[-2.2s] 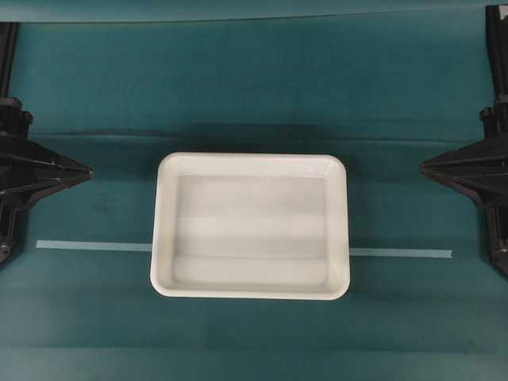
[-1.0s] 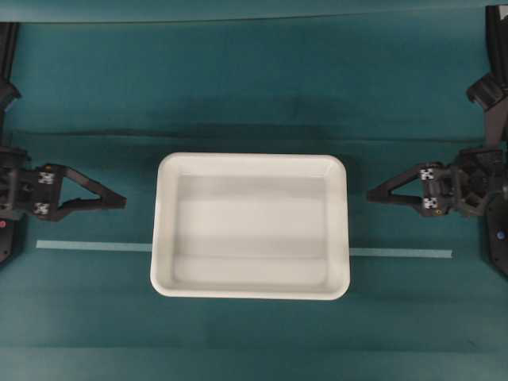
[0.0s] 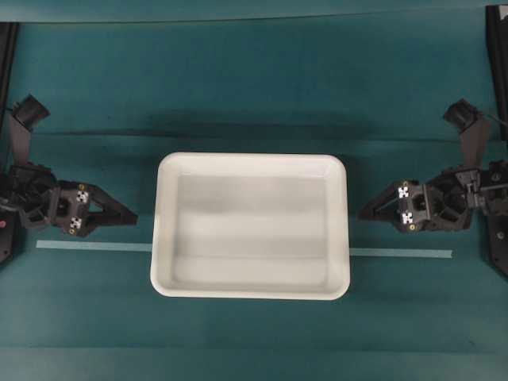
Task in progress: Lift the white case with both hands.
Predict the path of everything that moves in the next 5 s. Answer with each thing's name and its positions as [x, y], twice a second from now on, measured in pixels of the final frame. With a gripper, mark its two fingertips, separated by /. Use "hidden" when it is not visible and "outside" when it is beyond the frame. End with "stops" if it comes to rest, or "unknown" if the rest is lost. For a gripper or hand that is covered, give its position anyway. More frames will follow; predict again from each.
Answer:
white rectangular tray: [251, 225] [251, 225] [251, 225] [251, 225] [251, 225] [251, 226] [252, 226] [251, 224] [254, 221] [260, 217] [264, 212]
robot's left gripper: [133, 216]/[149, 223] [136, 217]/[154, 223] [151, 222]/[171, 229] [163, 220]/[183, 227] [165, 220]/[185, 226] [168, 221]/[183, 226] [170, 224]/[173, 225] [171, 223]/[175, 225] [179, 216]/[183, 217] [171, 210]/[174, 211] [170, 204]/[172, 204]
robot's right gripper: [352, 213]/[374, 213] [345, 211]/[368, 211] [334, 211]/[357, 208] [322, 211]/[345, 209] [319, 217]/[342, 217] [322, 218]/[340, 219] [333, 218]/[338, 219] [331, 218]/[336, 219] [337, 218]/[342, 220] [352, 207]/[356, 209] [365, 206]/[369, 209]

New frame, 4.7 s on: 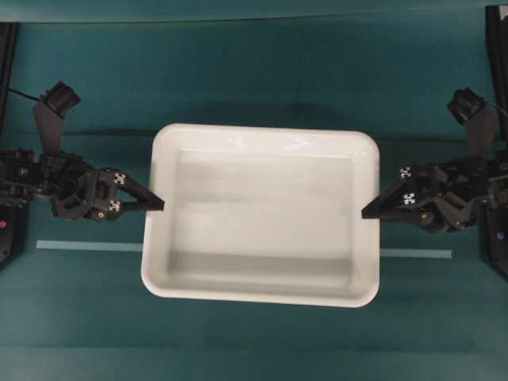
white rectangular tray: [262, 215] [265, 210] [266, 201] [267, 189] [267, 171] [272, 148] [278, 149] [272, 177] [267, 196] [262, 208] [256, 215]
robot's left gripper: [169, 209]/[172, 210] [168, 203]/[170, 203] [164, 197]/[166, 196] [151, 177]/[152, 177] [143, 161]/[144, 160] [127, 135]/[126, 133] [125, 132]/[124, 130] [154, 162]/[155, 161] [167, 188]/[170, 188] [172, 204]/[175, 203] [163, 215]/[167, 215]
robot's right gripper: [359, 208]/[363, 211] [369, 204]/[372, 207] [375, 195]/[378, 198] [389, 175]/[390, 179] [406, 160]/[406, 165] [444, 125]/[440, 132] [450, 120]/[446, 127] [399, 168]/[400, 172] [371, 194]/[374, 196] [358, 201]/[363, 202] [342, 207]/[348, 208]

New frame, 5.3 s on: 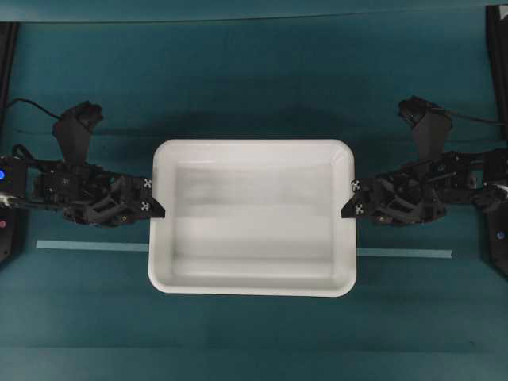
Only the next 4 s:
robot's left gripper: [162, 217]/[165, 217] [167, 219]/[170, 219] [167, 219]/[170, 219] [154, 219]/[177, 218] [163, 207]/[194, 210] [136, 185]/[158, 198] [134, 164]/[142, 200] [117, 142]/[114, 194] [90, 124]/[81, 188]
robot's right gripper: [340, 211]/[345, 211] [341, 215]/[347, 216] [340, 216]/[346, 216] [329, 216]/[364, 217] [339, 207]/[371, 204] [363, 177]/[383, 160] [401, 155]/[407, 120] [427, 170]/[426, 115] [464, 160]/[460, 93]

